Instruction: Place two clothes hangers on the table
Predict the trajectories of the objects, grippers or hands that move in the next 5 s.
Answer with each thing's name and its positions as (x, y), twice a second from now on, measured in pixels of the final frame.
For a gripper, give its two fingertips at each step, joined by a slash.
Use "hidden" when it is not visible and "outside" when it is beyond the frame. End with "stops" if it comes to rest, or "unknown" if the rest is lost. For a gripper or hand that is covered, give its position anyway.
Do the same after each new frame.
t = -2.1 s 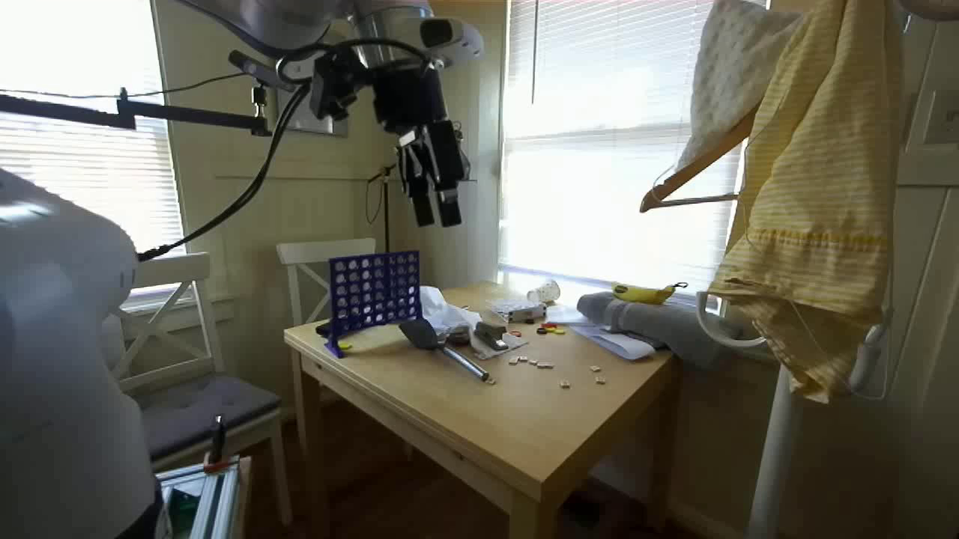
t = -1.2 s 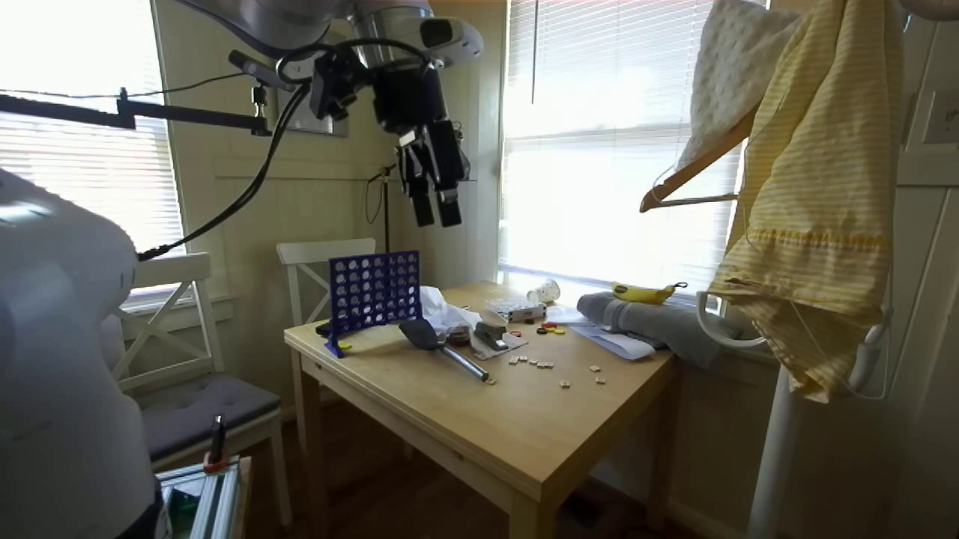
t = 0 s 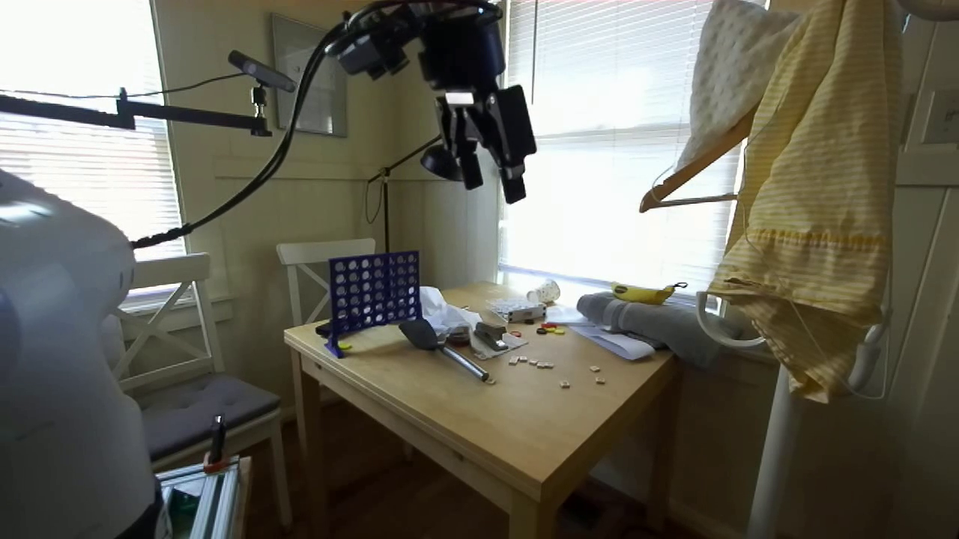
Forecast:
gripper: (518, 200)/(480, 188) (580, 147)/(522, 135) (600, 137)/(534, 129) (642, 114)/(565, 114) (753, 99)/(647, 111) (808, 111)/(701, 122) (796, 110)/(694, 120) (779, 150)/(690, 151) (798, 156)/(713, 150) (793, 165)/(711, 157) (744, 183)/(673, 170)

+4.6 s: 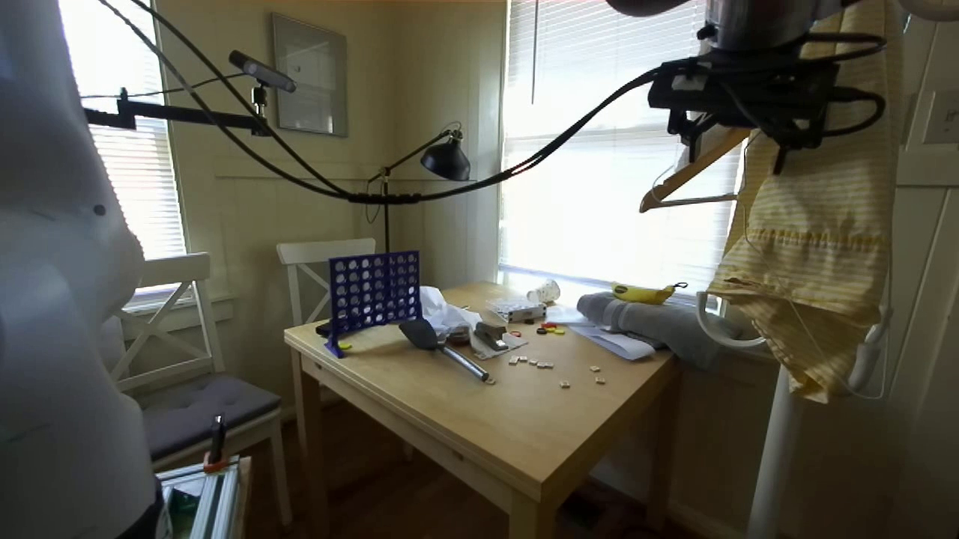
white wire hanger: (782, 260) (775, 260) (776, 260) (778, 259) (780, 213) (771, 147) (738, 124) (656, 137) (590, 171) (566, 198) (544, 230)
gripper: (780, 170)/(701, 160) (742, 184)/(672, 170) (758, 174)/(700, 167) (755, 159)/(738, 159) (761, 149)/(757, 149) (779, 78)/(774, 79) (753, 43)/(748, 45) (646, 70)/(643, 71) (571, 127)/(568, 127) (562, 140)/(560, 139) (539, 180)/(537, 179)

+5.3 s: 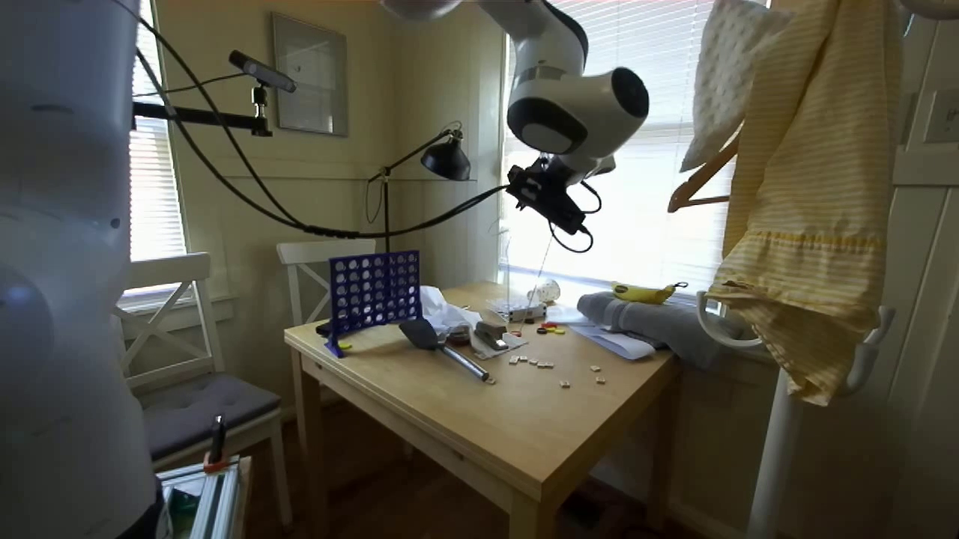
white wire hanger: (523, 260) (508, 305) (506, 340) (511, 346) (515, 344) (513, 361) (516, 380) (518, 389) stops
gripper: (521, 209)/(519, 208) (515, 259)/(514, 258) (523, 294)/(522, 292) (522, 316)/(521, 314) (526, 318)/(525, 317) (519, 335)/(518, 333) (517, 358)/(515, 355) (525, 356)/(512, 339) (534, 331)/(509, 309) (555, 299)/(528, 282) (524, 256)/(494, 244)

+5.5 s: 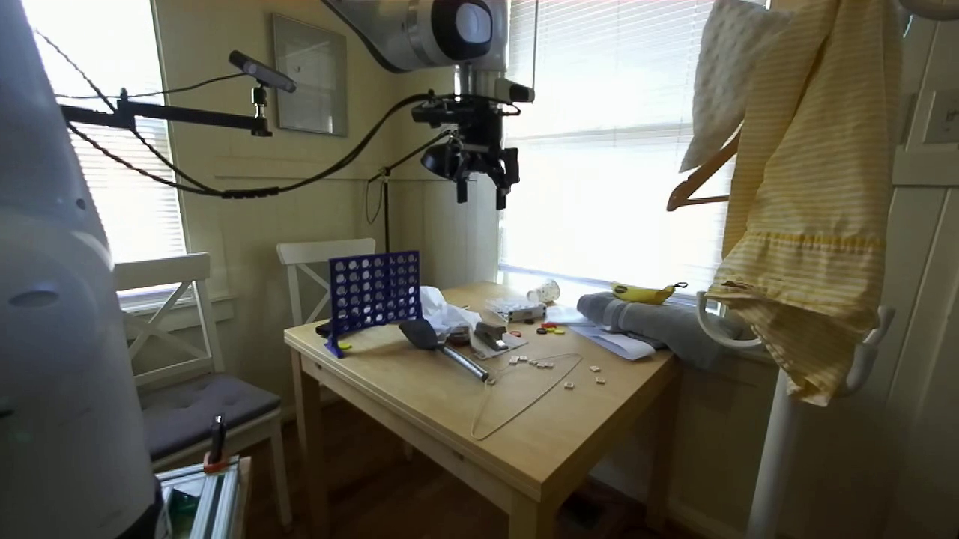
gripper: (502, 209)/(467, 203) (532, 191)/(494, 193) (580, 89)/(537, 110) (621, 98)/(561, 113) (632, 103)/(568, 117) (674, 88)/(606, 107) (710, 96)/(637, 117) (736, 140)/(663, 150) (730, 158)/(662, 161) (721, 173)/(672, 173) (703, 180)/(691, 180)

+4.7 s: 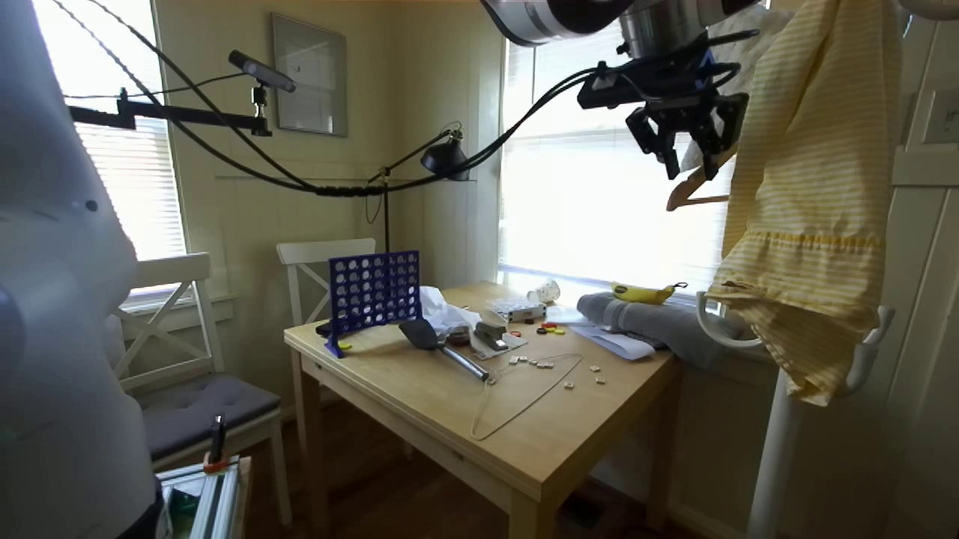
wooden hanger: (766, 154) (768, 152) (781, 139) (776, 130) (772, 120) (764, 108) (739, 110) (700, 143) (626, 189) (549, 231) (547, 252)
white dotted cloth: (734, 78) (735, 77) (745, 70) (742, 69) (738, 67) (733, 65) (708, 165) hidden hidden hidden hidden
gripper: (714, 177)/(677, 177) (706, 180)/(696, 180) (725, 155)/(714, 157) (720, 123)/(709, 126) (709, 130)/(698, 133) (703, 125)/(693, 128) (671, 129)/(662, 132) (652, 149)/(643, 152) (578, 193)/(570, 194) (528, 224)/(520, 223) (530, 238)/(522, 237)

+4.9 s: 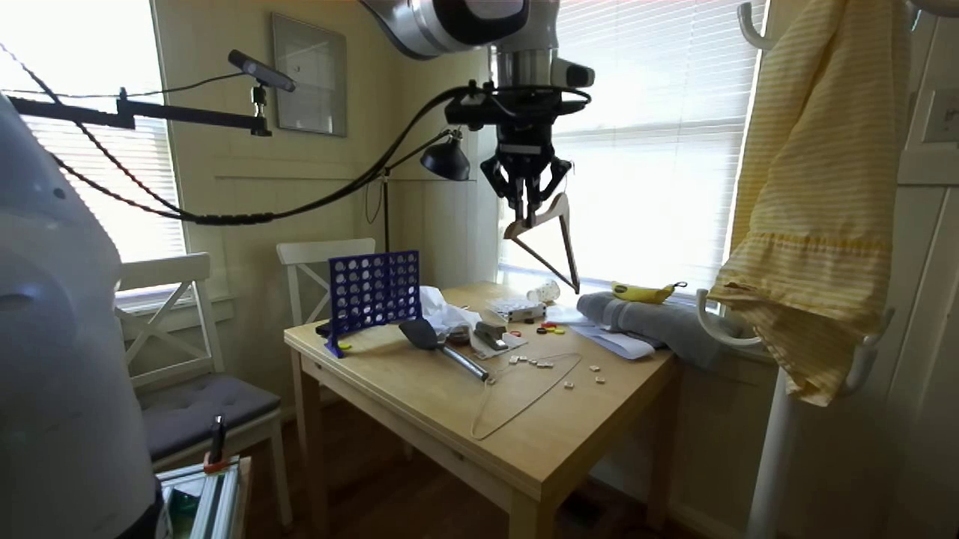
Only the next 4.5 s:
wooden hanger: (550, 237) (537, 296) (548, 314) (550, 314) (550, 311) (552, 312) (553, 316) (552, 346) (550, 386) (551, 392)
gripper: (532, 227)/(524, 226) (511, 270)/(504, 271) (521, 280)/(514, 284) (518, 277)/(512, 280) (518, 264)/(512, 269) (520, 270)/(515, 274) (514, 269)/(509, 274) (514, 269)/(504, 279) (506, 269)/(479, 288) (493, 250)/(459, 264)

